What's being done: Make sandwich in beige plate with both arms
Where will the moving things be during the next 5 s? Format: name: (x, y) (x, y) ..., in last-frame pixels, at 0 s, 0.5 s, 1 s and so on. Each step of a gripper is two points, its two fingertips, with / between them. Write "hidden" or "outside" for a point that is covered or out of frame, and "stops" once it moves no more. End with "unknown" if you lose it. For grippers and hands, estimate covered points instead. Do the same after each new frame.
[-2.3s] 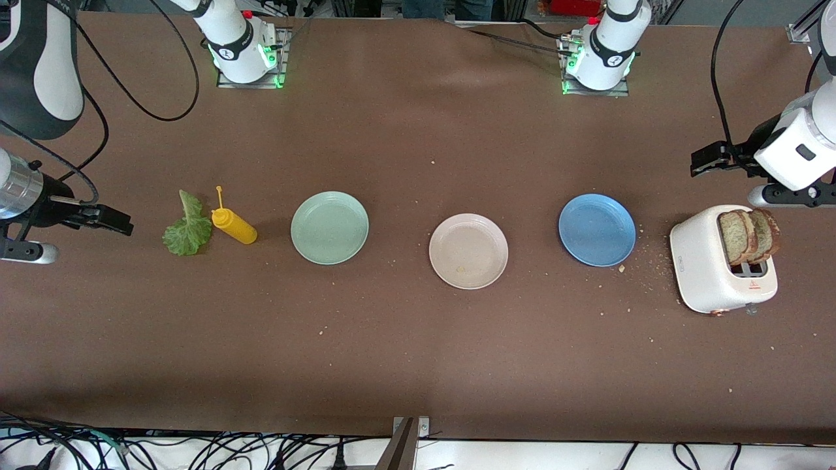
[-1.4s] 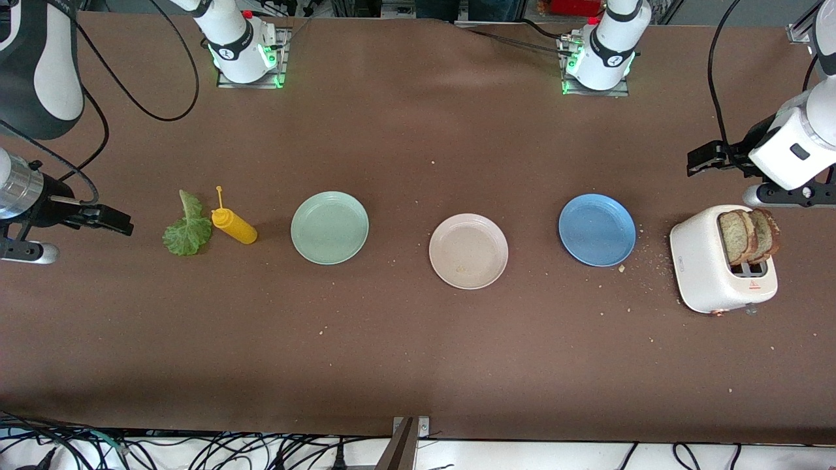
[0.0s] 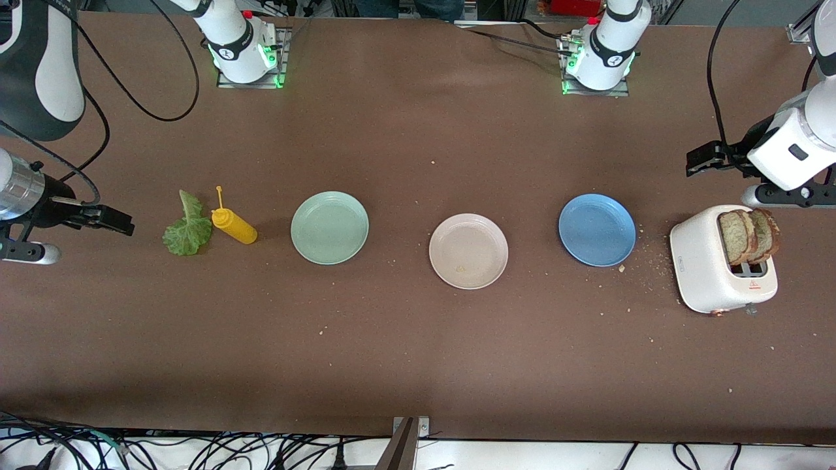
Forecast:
robot's left gripper: (689, 171)/(741, 172) (689, 171)/(741, 172) (688, 172)/(740, 173) (687, 172)/(739, 174) (686, 173)/(737, 174) (682, 172)/(734, 174) (682, 172)/(734, 174) (686, 173)/(737, 174) (683, 176)/(734, 177) (687, 181)/(737, 181) (716, 209)/(763, 210)

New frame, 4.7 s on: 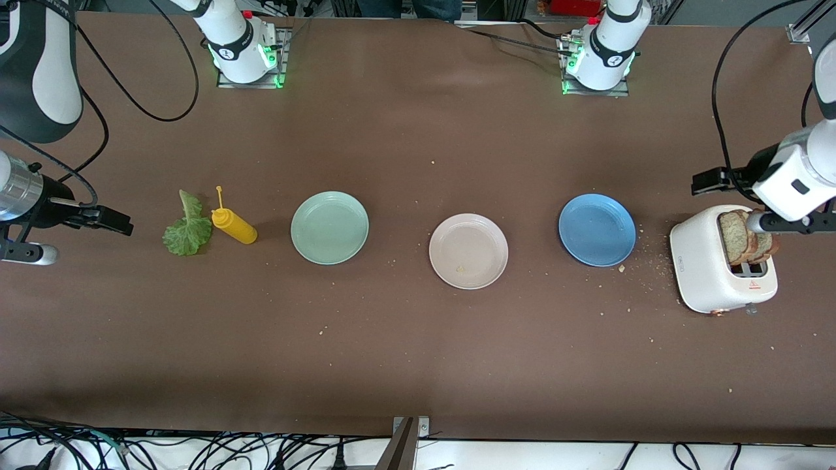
slice of bread: (737, 238) (737, 238) (737, 238) (737, 238) (737, 238) (737, 238) (737, 238) (743, 244) (722, 267) (652, 259) (569, 244)
robot's left gripper: (694, 190)/(744, 190) (724, 218)/(770, 218) (721, 238)/(764, 237) (717, 242)/(758, 241) (716, 241)/(755, 239) (731, 239)/(743, 239) (739, 238)/(744, 238) (752, 245)/(758, 245) (741, 254)/(748, 255) (649, 242)/(654, 243) (540, 223)/(544, 225)
robot's right gripper: (82, 224)/(128, 230) (82, 224)/(128, 230) (82, 224)/(128, 230) (82, 224)/(128, 230) (82, 224)/(128, 230) (83, 224)/(128, 230) (83, 224)/(129, 230) (83, 224)/(128, 230) (98, 223)/(141, 222) (112, 228)/(143, 206) (132, 225)/(151, 192)

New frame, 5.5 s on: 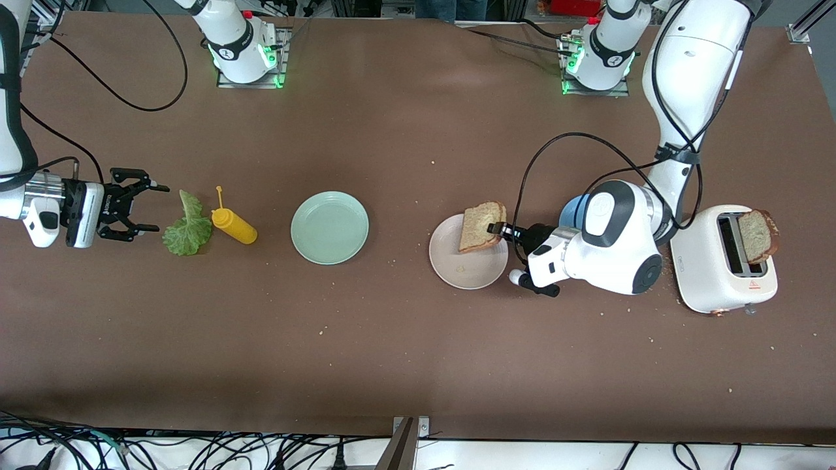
slice of bread: (481, 227) (471, 231) (469, 235) (468, 236) (468, 238) (470, 244) (475, 249) stops
yellow mustard bottle: (234, 226) (234, 226) (234, 226) (234, 226) (234, 226) (234, 226) (234, 226) (237, 231) (238, 248) (269, 258) (313, 259)
robot's left gripper: (489, 226)/(494, 229) (481, 229)/(486, 232) (479, 236)/(483, 238) (481, 238)/(484, 239) (479, 237)/(484, 240) (480, 236)/(493, 243) (493, 245)/(506, 251) (529, 254)/(549, 261) (593, 260)/(623, 270) (645, 257)/(683, 265) (661, 256)/(701, 263)
robot's right gripper: (159, 226)/(168, 190) (167, 223)/(174, 187) (170, 223)/(176, 187) (183, 225)/(188, 189) (202, 234)/(207, 200) (224, 239)/(228, 205) (238, 242)/(242, 209) (247, 238)/(249, 224) (247, 252)/(248, 249) (267, 261)/(267, 257) (294, 257)/(296, 254)

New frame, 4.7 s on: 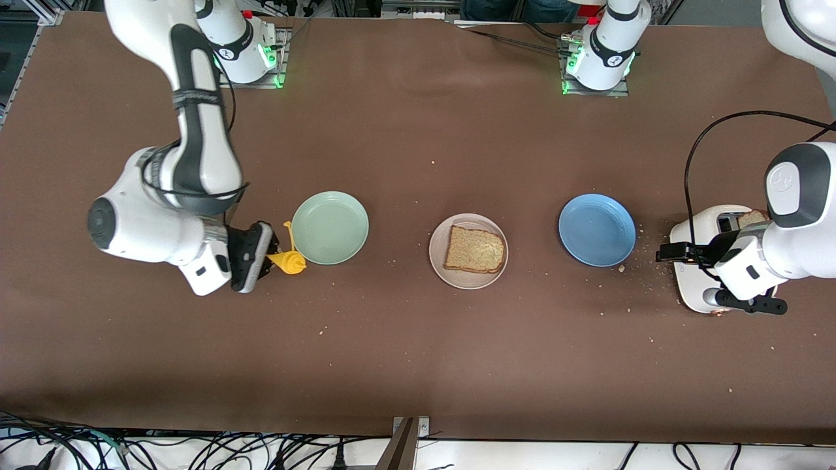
yellow mustard bottle: (289, 261) (329, 253) (363, 240) (396, 232) (408, 229) (405, 235) (403, 243) (365, 255) (287, 268) (233, 266) (221, 253)
robot's left gripper: (657, 256)/(697, 263) (673, 256)/(714, 261) (685, 254)/(728, 254) (696, 243)/(738, 242) (691, 242)/(734, 241) (703, 246)/(747, 245) (708, 248)/(753, 247) (720, 252)/(766, 250) (722, 254)/(767, 251) (725, 257)/(770, 253) (728, 259)/(773, 254)
robot's right gripper: (283, 260)/(284, 257) (311, 251)/(313, 248) (355, 244)/(356, 241) (395, 238)/(396, 236) (401, 235)/(402, 233) (400, 238)/(400, 236) (405, 243)/(405, 241) (364, 266)/(365, 263) (280, 268)/(282, 264) (211, 263)/(212, 259) (215, 256)/(215, 253)

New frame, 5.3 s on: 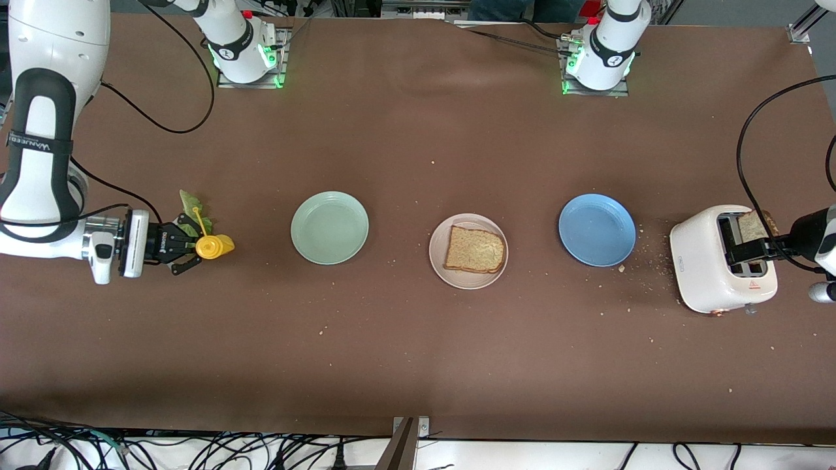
yellow mustard bottle: (214, 245) (230, 233) (234, 229) stops
robot's right gripper: (225, 249)/(226, 245) (242, 236)/(242, 233) (246, 232)/(247, 229) (250, 233)/(250, 230) (248, 243)/(251, 223) (235, 249)/(240, 216) (201, 244)/(206, 211) (143, 258)/(150, 223) (78, 261)/(95, 226) (42, 245)/(80, 216) (43, 241)/(80, 214)

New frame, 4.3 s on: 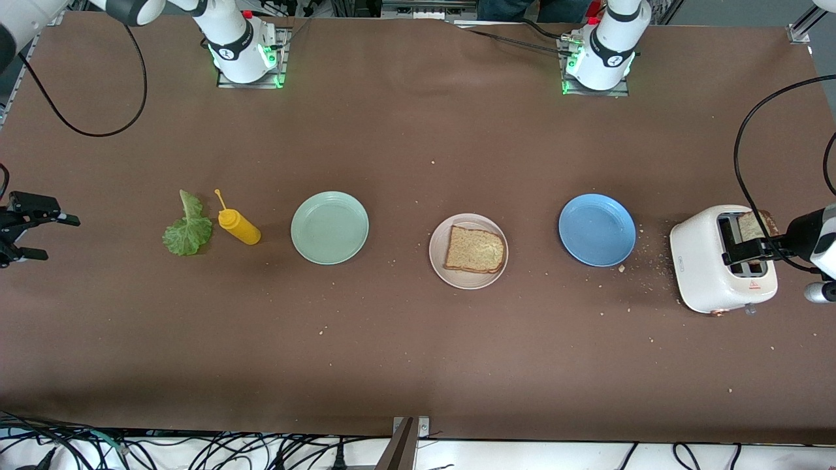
green lettuce leaf: (188, 227) (188, 227) (188, 227) (188, 227) (188, 227) (188, 227) (188, 227) (188, 229) (188, 237) (178, 247) (173, 259)
robot's right gripper: (48, 253)/(78, 222) (45, 243)/(83, 215) (47, 239)/(86, 216) (70, 237)/(116, 224) (95, 243)/(136, 235) (141, 239)/(177, 235) (172, 225)/(205, 221) (172, 225)/(198, 222) (187, 226)/(192, 226) (177, 239)/(180, 239) (162, 250)/(166, 249)

